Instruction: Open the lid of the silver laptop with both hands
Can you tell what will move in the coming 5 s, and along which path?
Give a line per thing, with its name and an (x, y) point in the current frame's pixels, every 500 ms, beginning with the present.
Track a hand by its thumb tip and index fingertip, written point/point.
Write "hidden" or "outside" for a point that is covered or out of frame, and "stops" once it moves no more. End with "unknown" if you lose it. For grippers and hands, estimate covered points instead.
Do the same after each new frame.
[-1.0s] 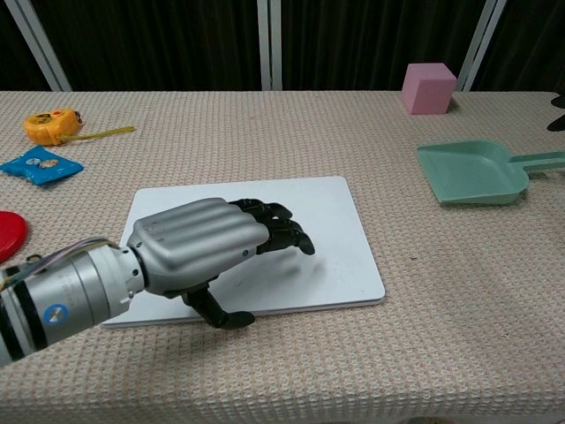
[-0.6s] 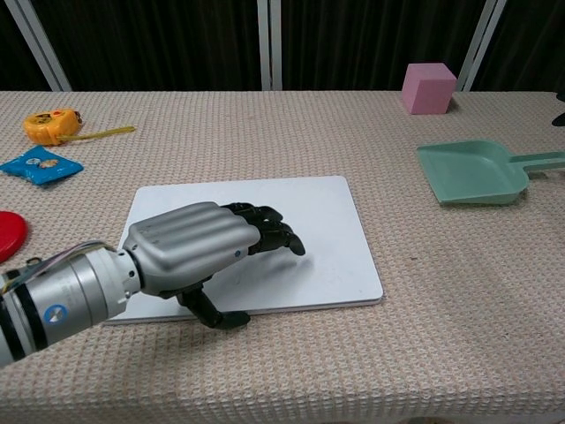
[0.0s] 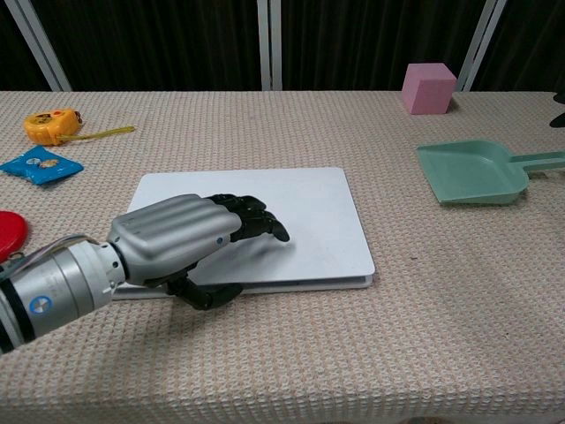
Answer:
silver laptop: (243, 231) (240, 205) (241, 179) (240, 179) (237, 182) (239, 172) (244, 144) (245, 125) (245, 119) stops
left robot hand: (240, 287)/(287, 238) (226, 228)/(263, 185) (219, 170)/(249, 122) (222, 167)/(251, 120) (223, 156)/(252, 111) (222, 118)/(249, 75) (220, 66)/(243, 29) (220, 26)/(240, 0) outside outside outside
right robot hand: outside (557, 219)/(521, 145) (482, 264)/(423, 189) (382, 264)/(323, 195) (340, 275)/(284, 215) (324, 283)/(272, 227) (319, 284)/(268, 229) (315, 280)/(266, 227) (330, 265)/(280, 209) (371, 233)/(318, 168) outside

